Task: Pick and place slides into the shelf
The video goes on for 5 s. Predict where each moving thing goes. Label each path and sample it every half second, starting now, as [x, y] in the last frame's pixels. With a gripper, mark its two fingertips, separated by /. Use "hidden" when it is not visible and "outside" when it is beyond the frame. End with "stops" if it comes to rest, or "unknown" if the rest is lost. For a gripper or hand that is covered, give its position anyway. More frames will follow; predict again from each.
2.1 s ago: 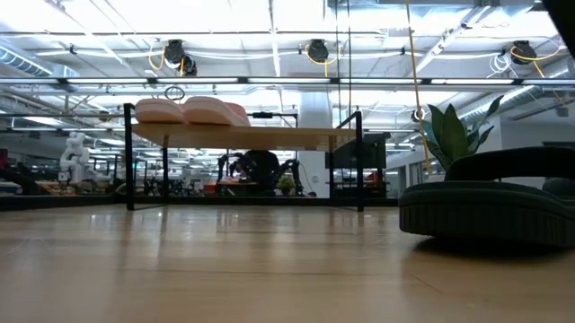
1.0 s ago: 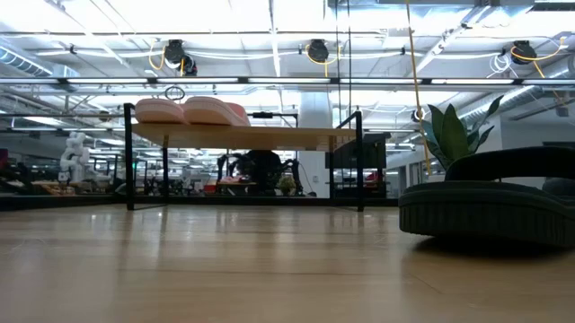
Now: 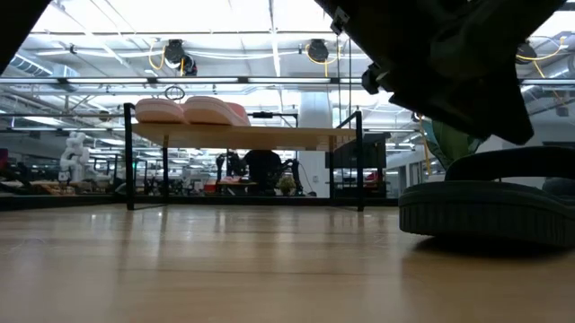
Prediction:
black slide sandal: [499, 201] [499, 201] [499, 201] [491, 171] [481, 135] hidden hidden [301, 13] [293, 58] [280, 88] [276, 100]
robot's left gripper: [486, 129]/[519, 132] [467, 131]/[494, 138] [473, 148]/[498, 160] [467, 168]/[488, 182] [481, 139]/[481, 140] outside outside [286, 1]/[286, 1] [286, 45]/[286, 45] [266, 80]/[266, 80] [263, 102]/[263, 102]

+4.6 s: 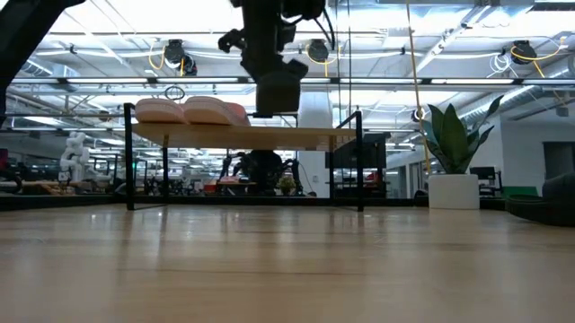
black slide sandal: [278, 93] [276, 102] [273, 110] [269, 113] stops
robot's left gripper: [265, 85]/[265, 85] [263, 103]/[263, 103] [260, 114]/[260, 114] [256, 117]/[256, 117] [253, 118]/[253, 118] stops

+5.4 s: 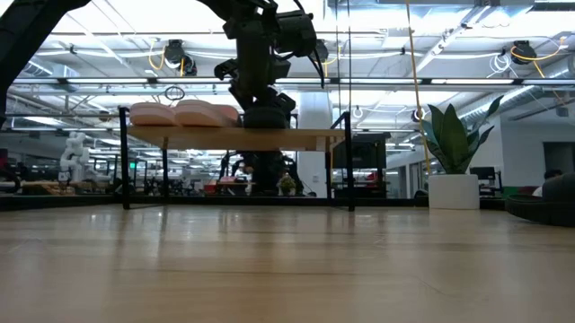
robot's left gripper: [251, 116]/[257, 121] [246, 112]/[261, 124] [250, 103]/[265, 115] [254, 101]/[269, 114] [251, 94]/[265, 107] [241, 36]/[260, 36] outside outside stops
robot's right gripper: outside outside outside outside outside outside outside outside outside outside outside/[571, 167]

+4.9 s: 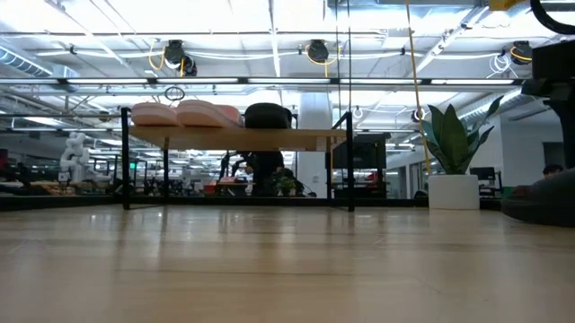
black slide sandal: [549, 201] [558, 189] [486, 83] [363, 17] [316, 43] [311, 76] [310, 95] [314, 102] [317, 107] [316, 109] [315, 112]
robot's left gripper: outside outside outside [182, 2]/outside [172, 9]/[185, 10] [168, 15]/[180, 19] stops
robot's right gripper: outside/[573, 167] outside [528, 26]/[528, 26] outside [312, 14]/[312, 14] [309, 67]/[309, 67] [308, 87]/[308, 87] [312, 90]/[312, 90] [314, 102]/[314, 102] [307, 110]/[307, 110] [301, 108]/[301, 108]

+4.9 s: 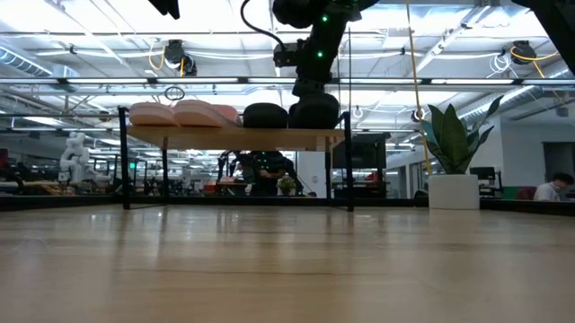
robot's left gripper: [168, 16]/[179, 21] [168, 16]/[179, 21] [168, 16]/[179, 21] [168, 16]/[179, 21] [168, 16]/[179, 21] [168, 16]/[179, 21] [168, 18]/[178, 21] outside outside [65, 4]/outside [97, 52]/[74, 16]
robot's right gripper: [301, 108]/[301, 108] [302, 109]/[302, 109] [300, 119]/[301, 117] [298, 115]/[300, 110] [300, 114]/[301, 107] [296, 108]/[298, 100] [299, 62]/[302, 55] outside outside outside outside

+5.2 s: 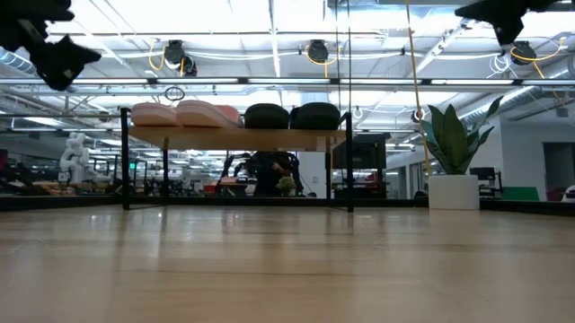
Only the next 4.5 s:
robot's left gripper: [100, 55]/[75, 19] [101, 85]/[74, 56] [103, 93]/[79, 67] [111, 95]/[82, 68] [113, 99]/[86, 75] stops
robot's right gripper: outside/[455, 8] [465, 13]/[456, 31] [470, 51]/[461, 68] [490, 55]/[474, 74] [491, 79]/[475, 97] [488, 59]/[471, 78] stops

